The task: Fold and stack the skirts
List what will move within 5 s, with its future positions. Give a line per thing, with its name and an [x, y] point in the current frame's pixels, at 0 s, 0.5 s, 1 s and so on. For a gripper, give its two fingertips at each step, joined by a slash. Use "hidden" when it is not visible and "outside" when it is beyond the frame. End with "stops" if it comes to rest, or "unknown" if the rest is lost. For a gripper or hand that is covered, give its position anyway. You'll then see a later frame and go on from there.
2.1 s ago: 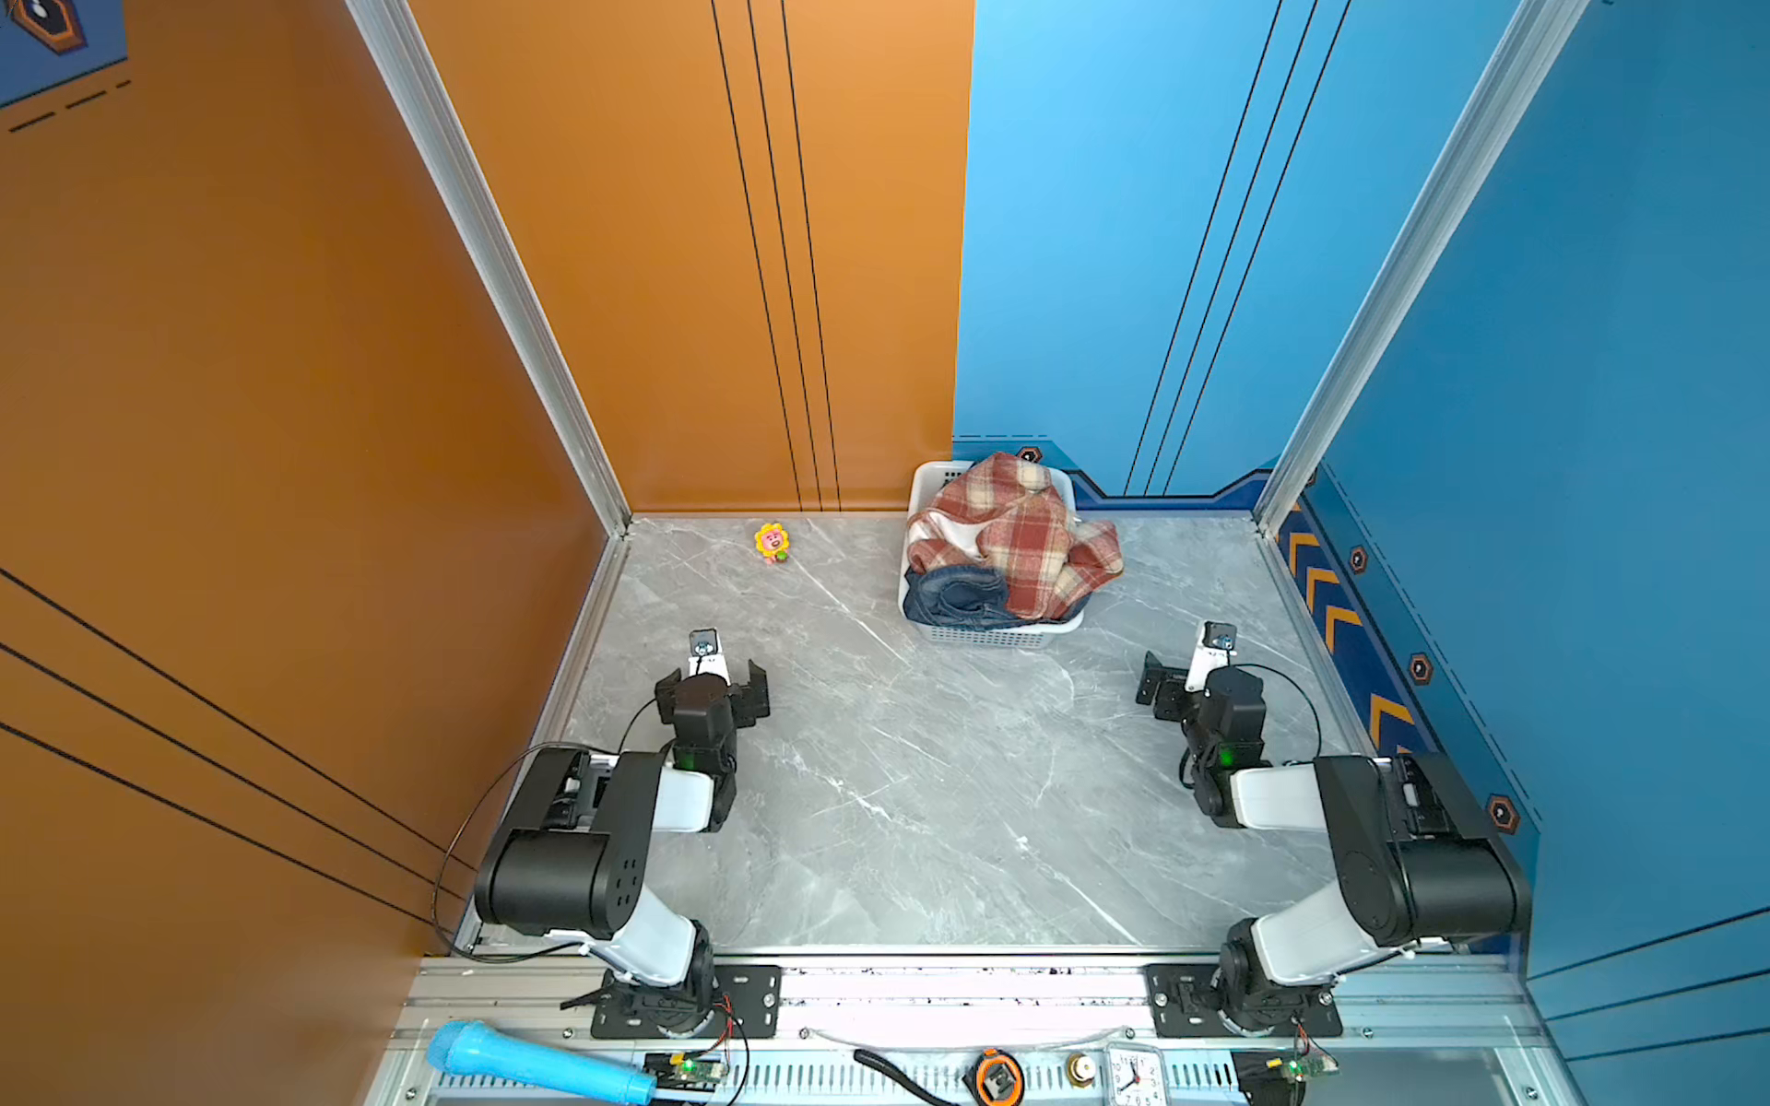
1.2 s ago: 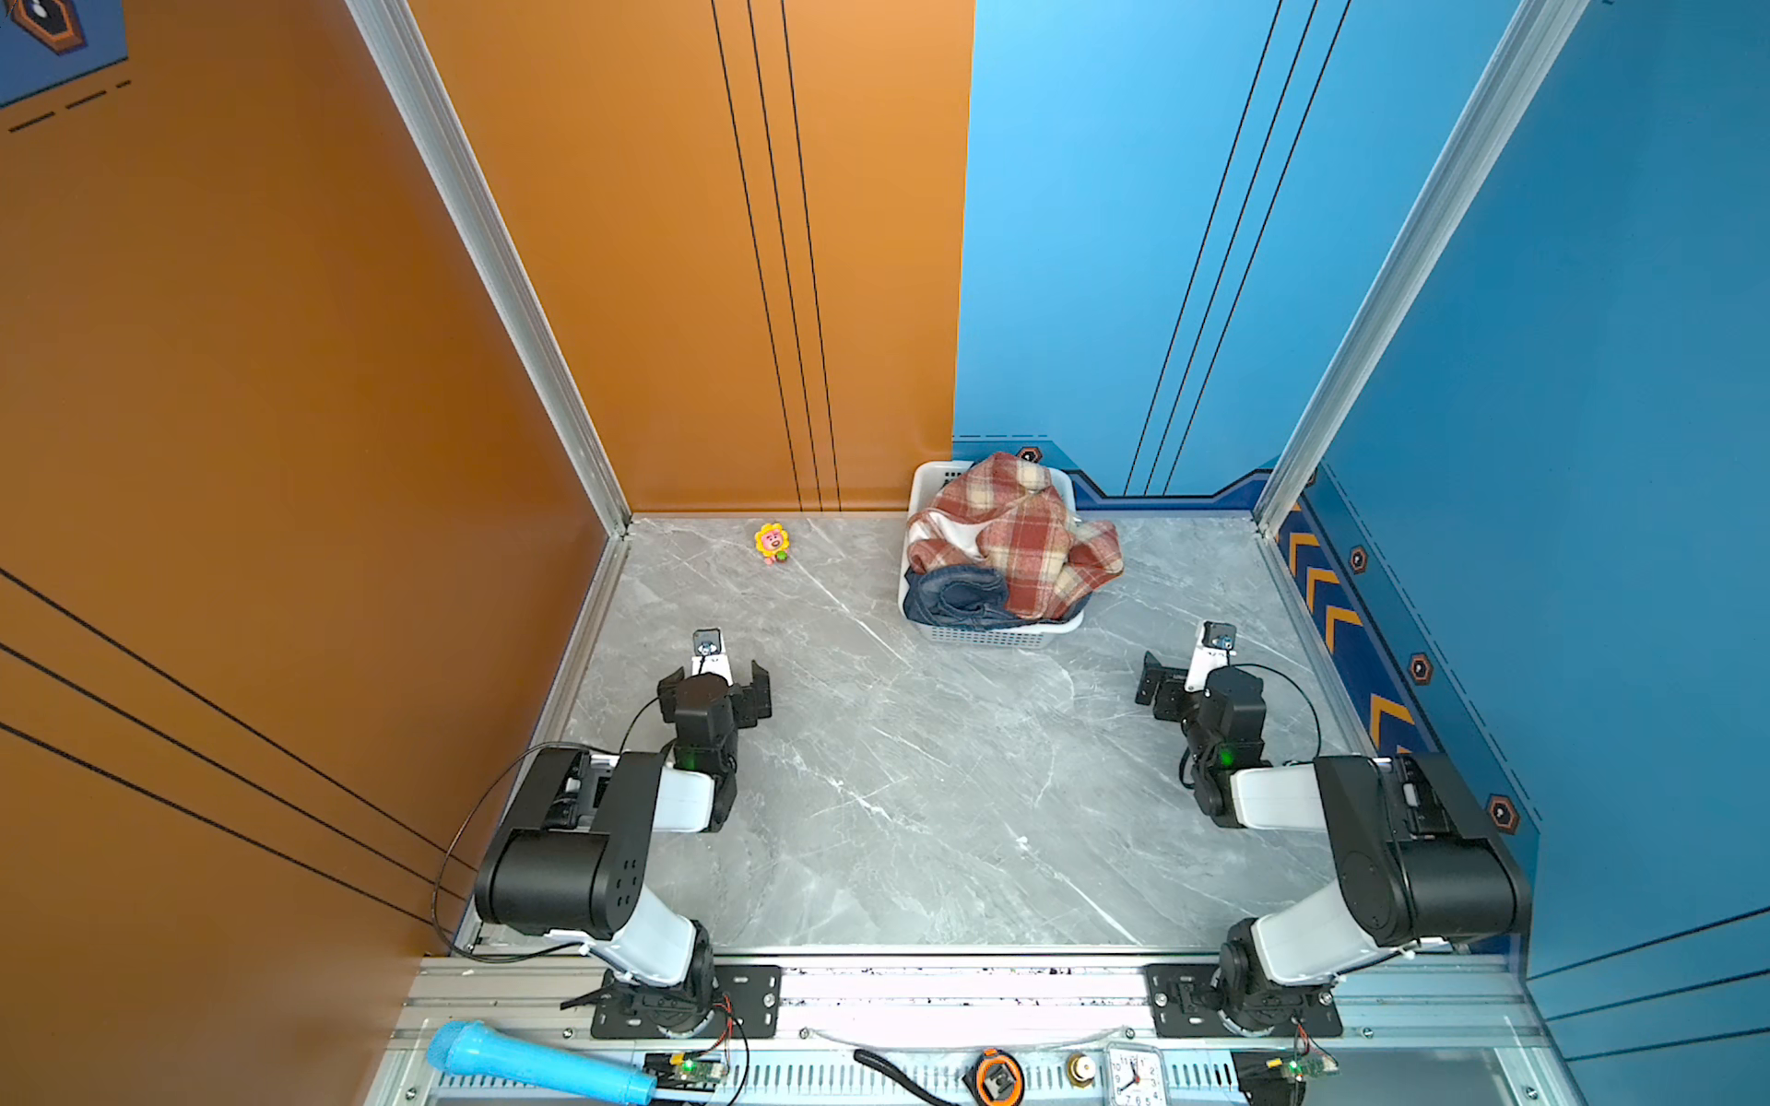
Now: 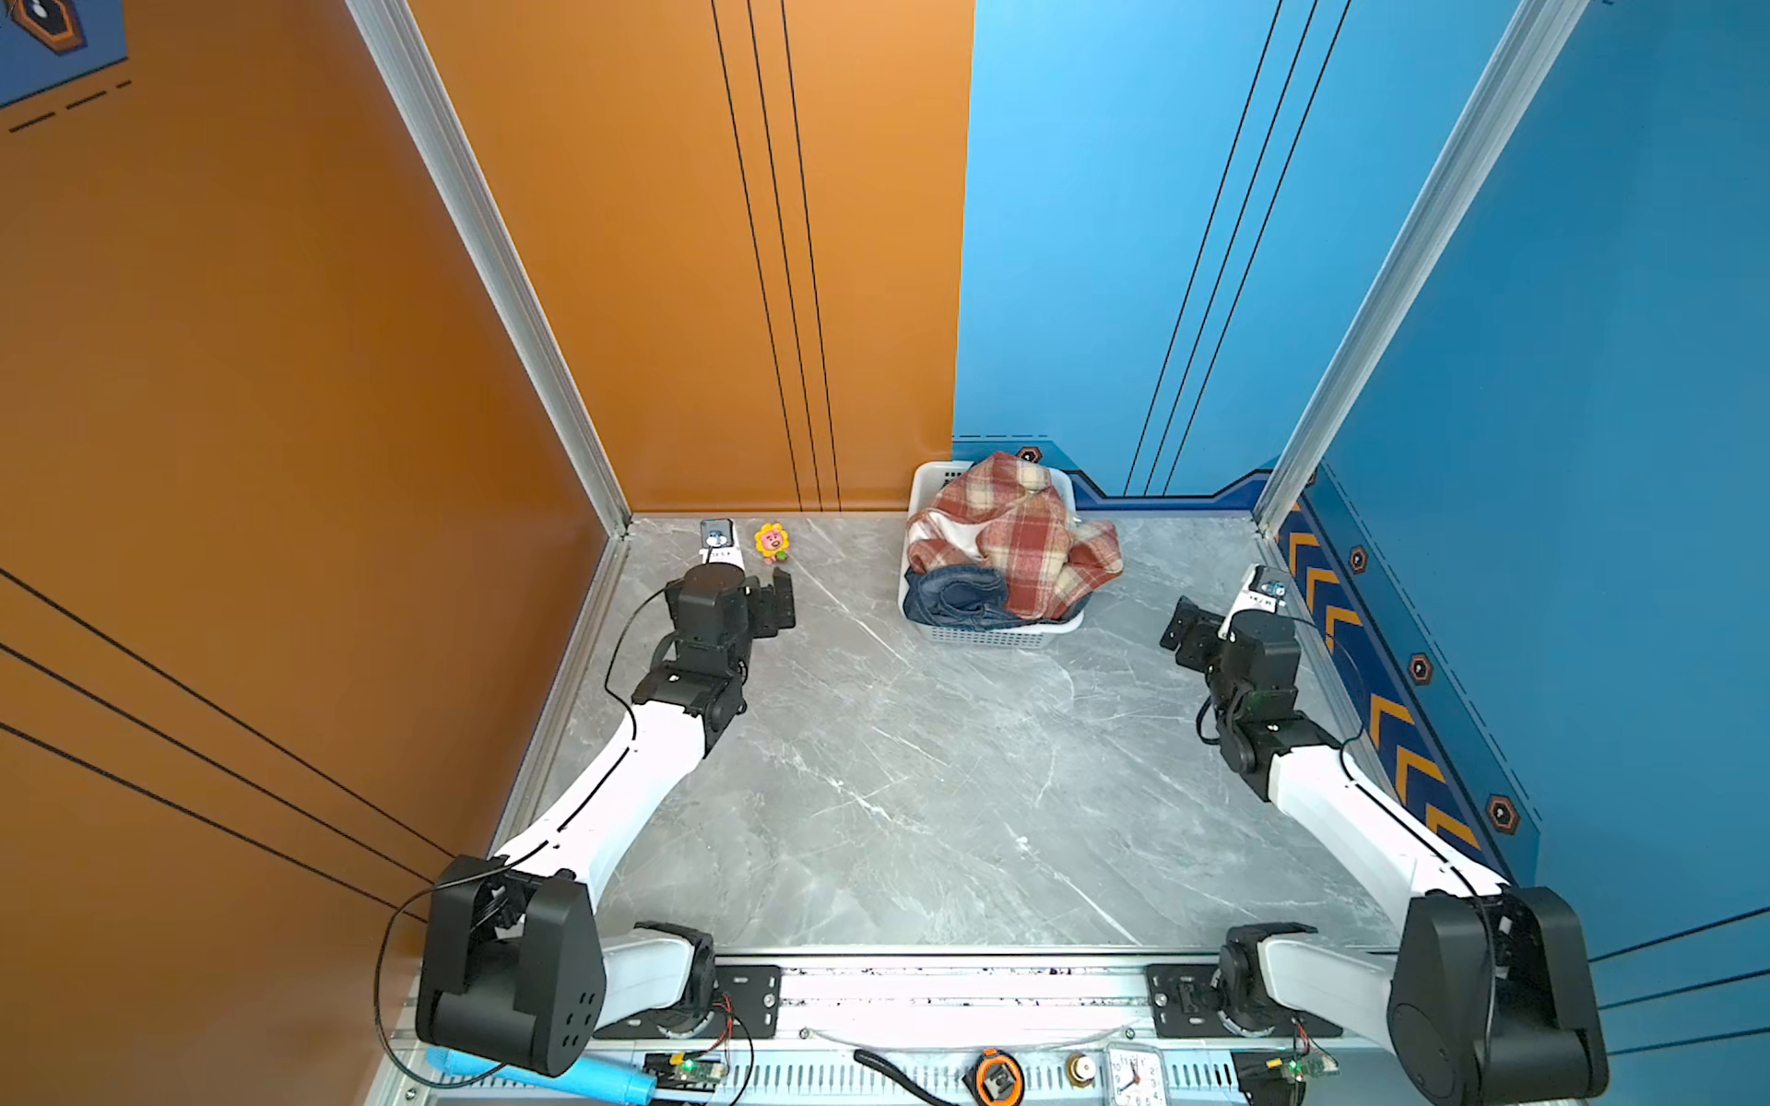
white laundry basket: [990, 553] [990, 553] [990, 553] [987, 567] [980, 601] [957, 649] [843, 753] [774, 726] [728, 699] [716, 697] [704, 688]
red plaid skirt: [1015, 536] [1015, 536] [1006, 535] [996, 548] [984, 583] [957, 632] [841, 736] [768, 712] [731, 693] [738, 692] [722, 680]
blue denim skirt: [971, 575] [971, 575] [971, 575] [968, 591] [960, 630] [942, 684] [849, 800] [768, 773] [708, 746] [697, 741] [684, 726]
robot's left gripper: [701, 578]/[774, 573] [778, 598]/[843, 604] [794, 620]/[857, 630] [790, 615]/[855, 625] [764, 613]/[830, 618] [729, 608]/[796, 605] [694, 605]/[761, 594] [670, 604]/[736, 586] [648, 607]/[703, 582] [675, 615]/[730, 594] [789, 676]/[844, 674]
robot's right gripper: [1181, 602]/[1248, 623] [1117, 567]/[1174, 588] [1063, 559]/[1111, 574] [1055, 572]/[1077, 578] [1055, 582]/[1067, 586] [1037, 664]/[1051, 665] [926, 747]/[940, 744] [860, 719]/[874, 717] [795, 701]/[815, 704] [821, 662]/[868, 673] [953, 587]/[1000, 604]

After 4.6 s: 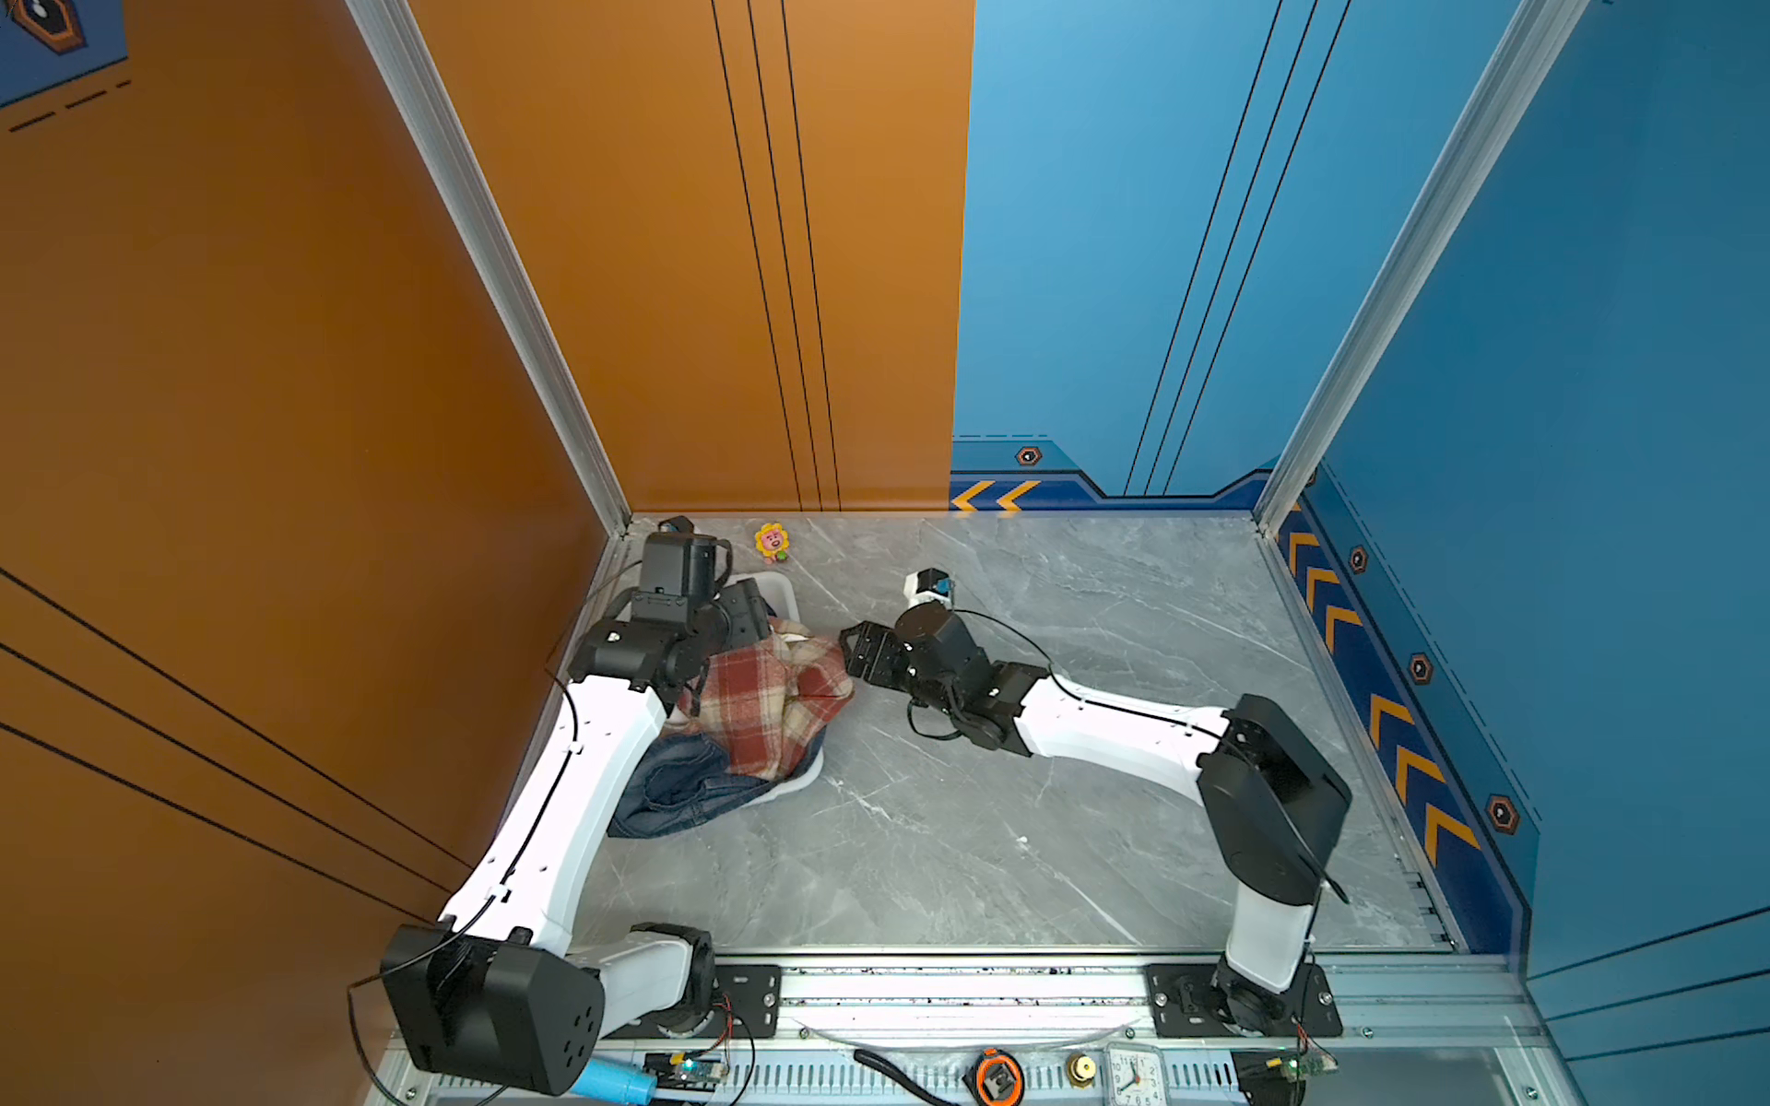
white laundry basket: [716, 697] [700, 686] [684, 676] [669, 661] [657, 640] [650, 616] [650, 587] stops
red plaid skirt: [747, 694] [716, 677] [685, 660] [657, 642] [638, 623] [634, 596] [637, 569] [639, 561] [649, 564] [658, 567] [664, 549]
blue denim skirt: [697, 741] [681, 722] [665, 703] [649, 681] [636, 655] [633, 627] [634, 601] stops
robot's left gripper: [702, 620]/[757, 604] [794, 689]/[848, 688] [787, 715]/[807, 717] [741, 694]/[757, 695] [724, 674]/[739, 676] [719, 644]/[734, 646] [722, 613]/[736, 615] [707, 592]/[752, 597] [666, 532]/[724, 534] [685, 548]/[688, 548] [631, 481]/[633, 481]
robot's right gripper: [840, 639]/[887, 651] [972, 589]/[1020, 607] [990, 605]/[1039, 620] [983, 604]/[1031, 615] [974, 600]/[1022, 604] [998, 603]/[1045, 608] [1006, 601]/[1052, 607] [1004, 597]/[1050, 604] [991, 600]/[1038, 604] [988, 589]/[1036, 591] [979, 590]/[1026, 592]

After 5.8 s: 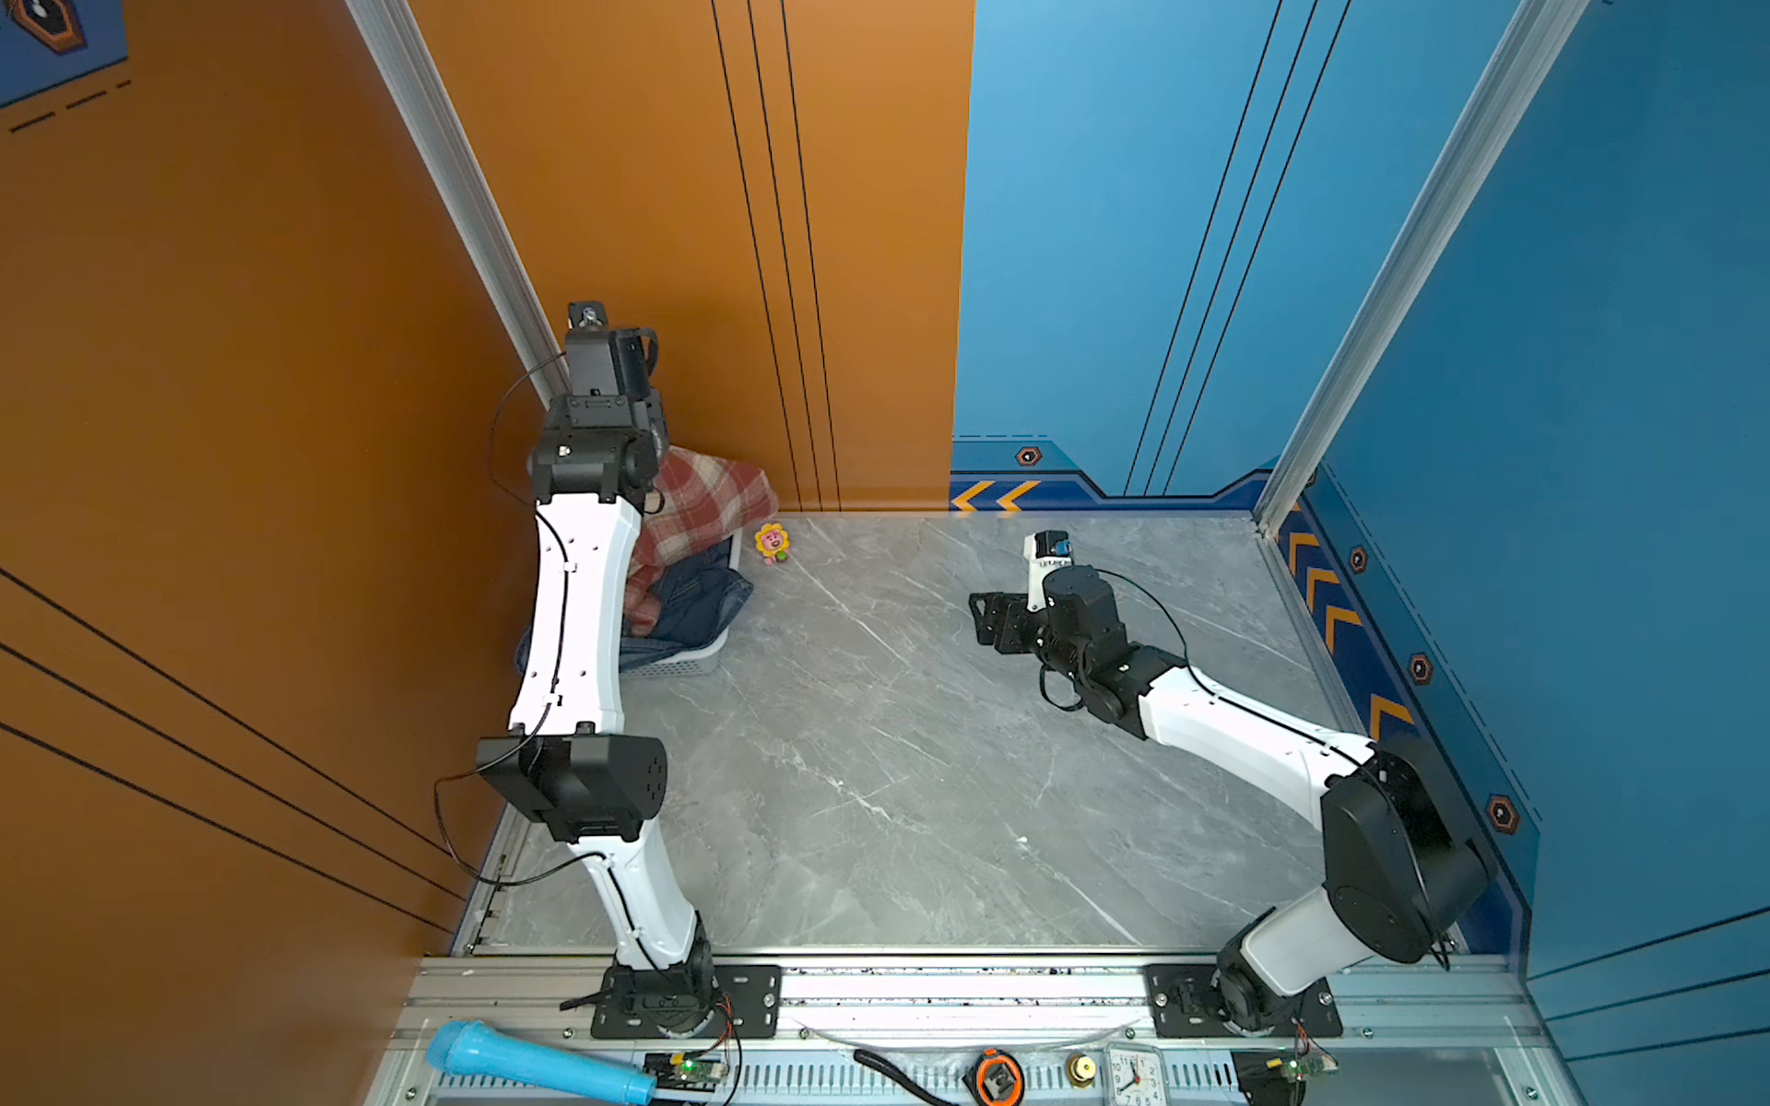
red plaid skirt: [672, 520] [681, 494] [691, 469] [802, 489] [983, 539] [1049, 644] [1013, 656] stops
robot's left gripper: [600, 410]/[602, 409] [577, 355]/[579, 354] [614, 328]/[616, 327] [737, 298]/[739, 298] [983, 329]/[986, 329] [970, 512]/[980, 512] [894, 577]/[935, 576] [918, 616]/[962, 625] [1004, 681]/[1050, 706] [1007, 719]/[1049, 744] [981, 701]/[981, 702]
robot's right gripper: [972, 600]/[1020, 600] [968, 589]/[1016, 590] [977, 585]/[1025, 588] [998, 572]/[1043, 581] [1104, 553]/[1147, 576] [1150, 618]/[1195, 646] [1063, 701]/[1113, 714] [1090, 699]/[1092, 699] [1109, 671]/[1111, 671] stops

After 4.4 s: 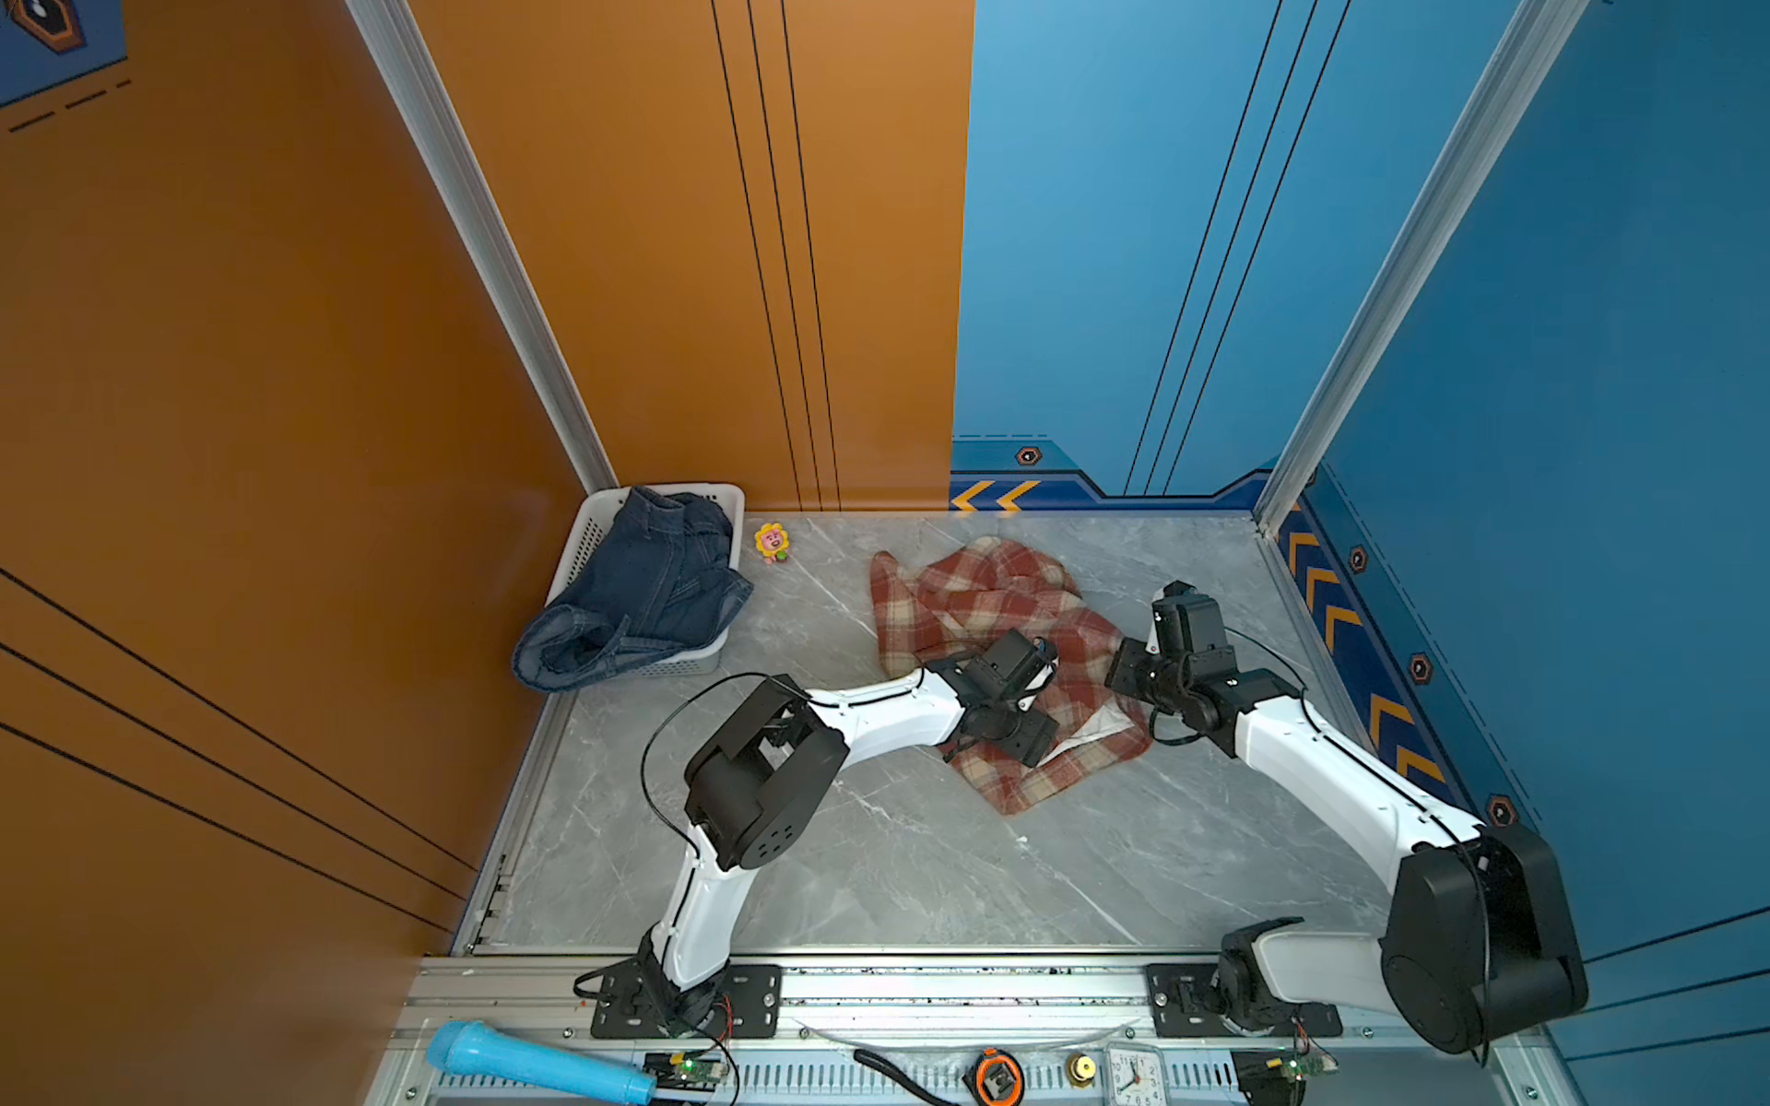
robot's left gripper: [1005, 718]/[1049, 745] [1005, 717]/[1005, 717] [942, 683]/[964, 686] [1021, 692]/[1061, 705] [1045, 735]/[1052, 739] [1026, 673]/[1028, 673] [965, 701]/[983, 705] [971, 699]/[973, 700] [958, 675]/[961, 675] [936, 664]/[938, 665] [911, 656]/[913, 656]
robot's right gripper: [1119, 664]/[1120, 665] [1122, 665]/[1124, 665] [1083, 665]/[1117, 673] [1133, 665]/[1176, 685] [1153, 676]/[1199, 701] [1134, 702]/[1182, 722] [1089, 739]/[1139, 752] [1074, 745]/[1126, 753] [1068, 754]/[1122, 760] [1072, 769]/[1125, 775] [1095, 719]/[1097, 720]

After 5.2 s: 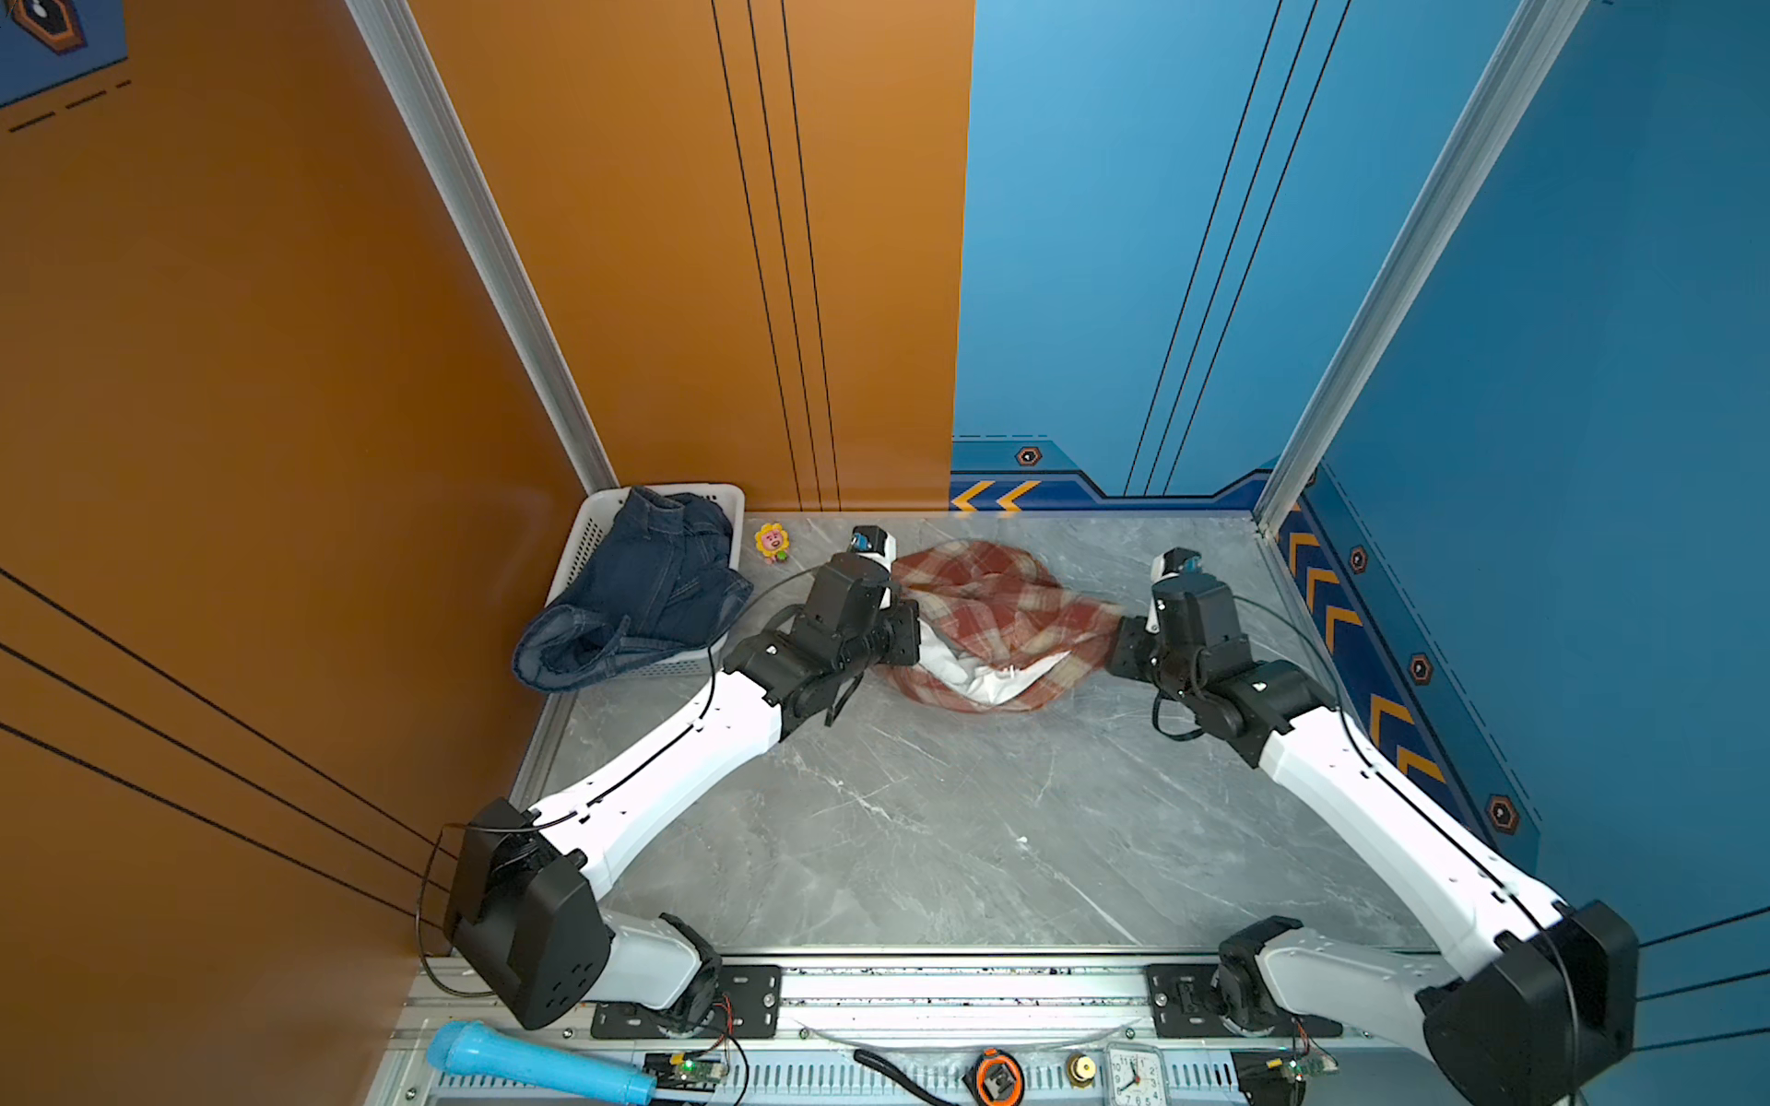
red plaid skirt: [998, 625] [1050, 563] [1040, 530] [1036, 551] [1012, 617] [1012, 617] [1027, 632] [1042, 647] [1048, 653] [1045, 652] [1029, 650]
robot's left gripper: [908, 614]/[910, 614] [895, 446]/[897, 446] [916, 382]/[918, 381] [875, 707]/[921, 703] [887, 683]/[935, 679] [897, 678]/[941, 676] [899, 674]/[943, 672] [897, 684]/[939, 683] [884, 679]/[926, 676] [896, 686]/[923, 683] [915, 690]/[916, 690]
robot's right gripper: [1119, 635]/[1121, 636] [1221, 449]/[1223, 449] [1214, 366]/[1216, 367] [1154, 701]/[1214, 733] [1129, 691]/[1174, 719] [1128, 705]/[1150, 718] [1164, 741]/[1165, 742] [1169, 689]/[1215, 722] [1181, 644]/[1213, 670] [1176, 646]/[1177, 646] [1121, 599]/[1122, 599]

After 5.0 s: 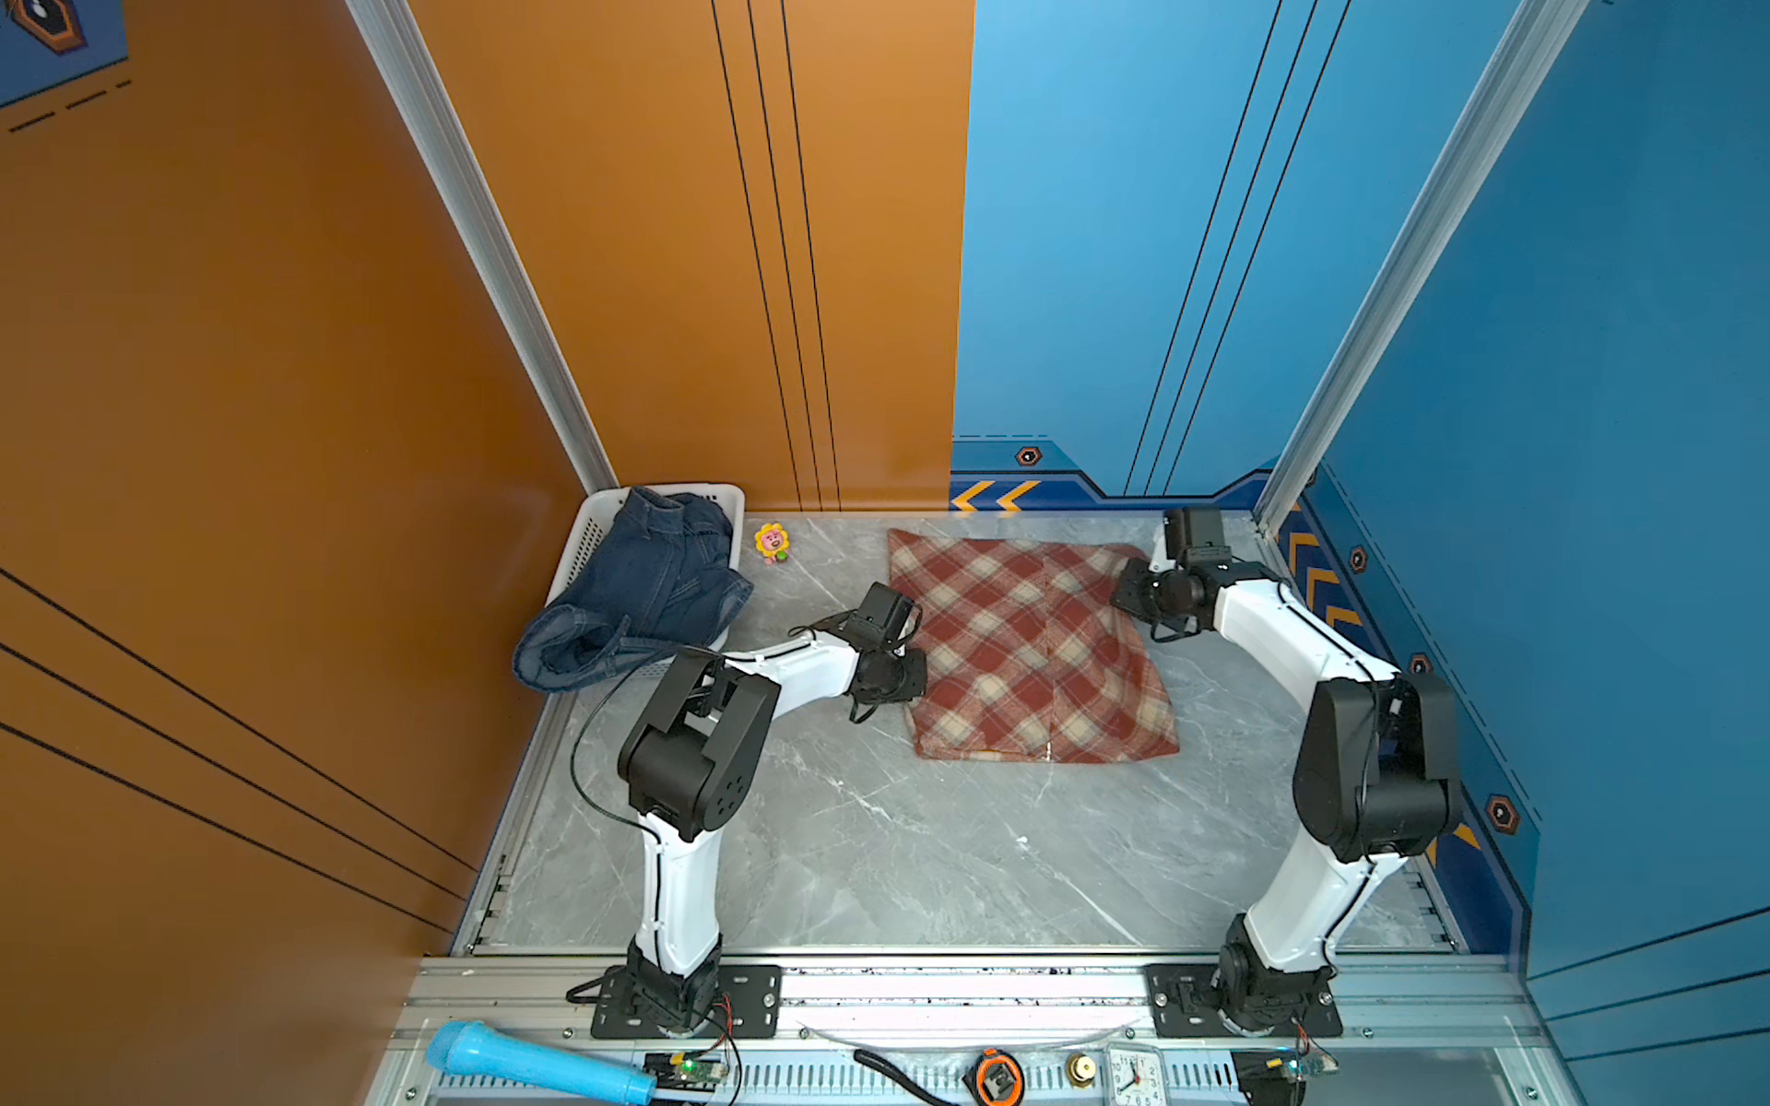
red plaid skirt: [1029, 650] [1000, 652] [1000, 655] [1017, 657] [1030, 657] [1026, 655] [1026, 655] [1026, 655] [1026, 653] [996, 645] [976, 661]
robot's left gripper: [915, 690]/[916, 690] [914, 698]/[915, 697] [980, 724]/[987, 725] [929, 735]/[961, 739] [891, 702]/[922, 696] [856, 688]/[887, 678] [860, 654]/[895, 645] [916, 603]/[952, 607] [908, 628]/[942, 635] [883, 703]/[924, 708] [926, 655]/[969, 658]
robot's right gripper: [1121, 599]/[1122, 599] [923, 550]/[967, 565] [1120, 546]/[1163, 578] [1071, 608]/[1119, 629] [988, 601]/[1029, 619] [901, 573]/[936, 586] [1003, 578]/[1043, 598] [1068, 665]/[1116, 686] [1061, 675]/[1110, 692] [1019, 602]/[1065, 612] [1033, 589]/[1077, 607]

